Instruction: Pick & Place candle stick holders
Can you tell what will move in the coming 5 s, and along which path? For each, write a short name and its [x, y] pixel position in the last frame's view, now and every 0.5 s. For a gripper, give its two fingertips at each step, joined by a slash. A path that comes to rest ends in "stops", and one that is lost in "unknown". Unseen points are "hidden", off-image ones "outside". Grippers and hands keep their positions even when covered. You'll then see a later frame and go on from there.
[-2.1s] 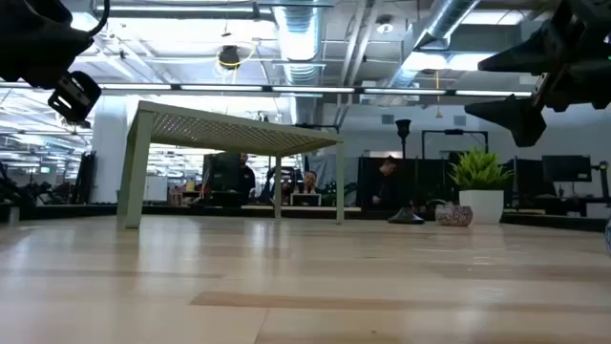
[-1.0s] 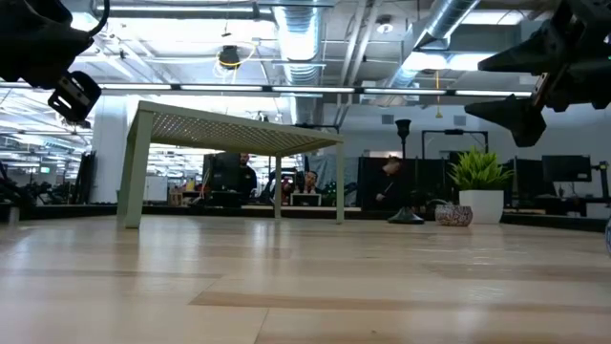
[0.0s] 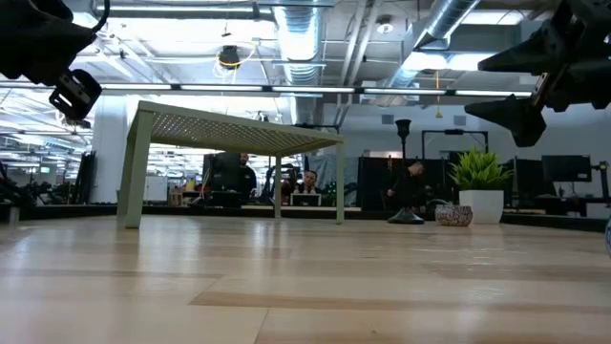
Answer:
left gripper: [74, 117]/[95, 96] [86, 67]/[102, 54] outside outside outside outside outside outside outside outside outside
right gripper: [478, 66]/[465, 109] [467, 86]/[463, 113] [467, 81]/[462, 110] [466, 54]/[462, 101] [467, 34]/[461, 79] [469, 14]/[460, 57] [457, 0]/[447, 34] [401, 0]/[393, 9] [357, 0]/[353, 19] [322, 0]/[322, 49] [235, 0]/[242, 30]

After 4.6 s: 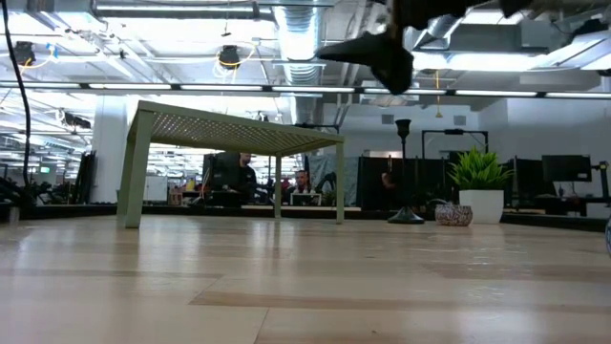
right gripper: [315, 0]/[316, 54] [216, 0]/[224, 23] [113, 0]/[123, 0] [38, 0]/[43, 0] outside outside outside outside outside outside outside

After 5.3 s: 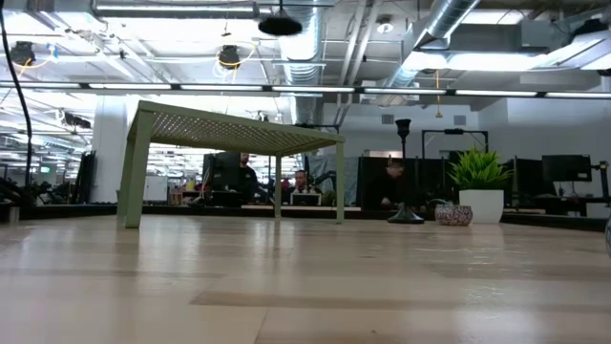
black candlestick holder: [281, 6] [271, 56] [271, 72] [275, 74] [279, 83] [284, 89] [281, 82] [276, 86] stops
right gripper: outside [264, 61]/[267, 63] [270, 54]/[274, 56] [276, 56]/[279, 58] [278, 66]/[282, 68] [282, 75]/[285, 76] [278, 67]/[282, 69] [273, 73]/[277, 75] [271, 76]/[275, 78] [271, 77]/[275, 79] [271, 80]/[276, 83]

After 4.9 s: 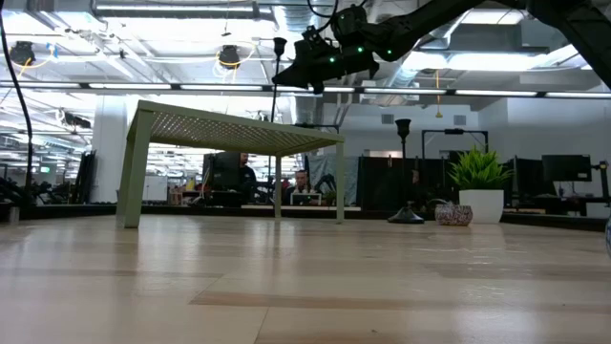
black candlestick holder: [405, 172] [405, 172] [405, 172] [405, 172] [405, 172] [405, 172] [405, 172] [400, 99] [319, 25] [285, 48] [266, 63]
right gripper: [271, 79]/[275, 81] [272, 83]/[281, 89] [341, 49]/[347, 57] [381, 97]/[390, 106] [413, 142]/[426, 151] [392, 162]/[410, 167] [397, 164]/[404, 166] [397, 89]/[403, 91] [320, 6]/[325, 8] [282, 33]/[288, 35] [259, 51]/[266, 54]

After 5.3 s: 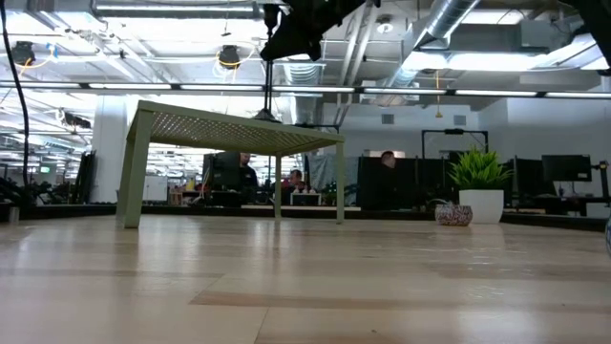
black candlestick holder: [267, 65] [264, 73] [264, 73] [264, 73] [264, 73] [266, 71] [269, 67] [273, 69] [280, 78] [286, 82] [288, 89]
left gripper: outside outside outside [235, 52]/[250, 46] [252, 82]/[266, 74] [262, 87]/[273, 79] [268, 74]/[276, 70] [274, 70]/[279, 68] [279, 79]/[285, 77] [285, 84]/[290, 83] [286, 90]/[293, 88]
right gripper: [261, 55]/[267, 57] [276, 45]/[287, 50] [335, 6]/[346, 10] outside outside outside outside outside outside outside outside

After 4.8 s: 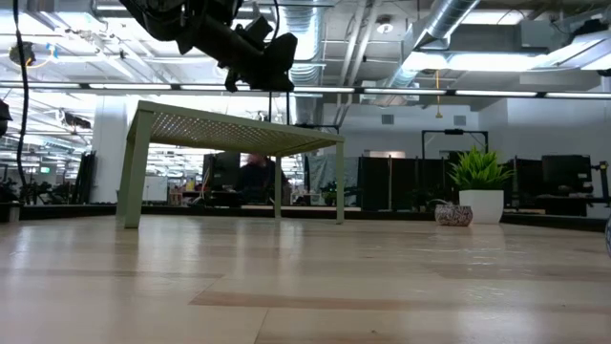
left gripper: [286, 90]/[292, 88] [285, 90]/[294, 87] [265, 79]/[279, 72] [193, 50]/[202, 50] [90, 56]/[110, 60] [69, 45]/[89, 46] [62, 56]/[89, 46] [55, 75]/[90, 54] outside outside outside

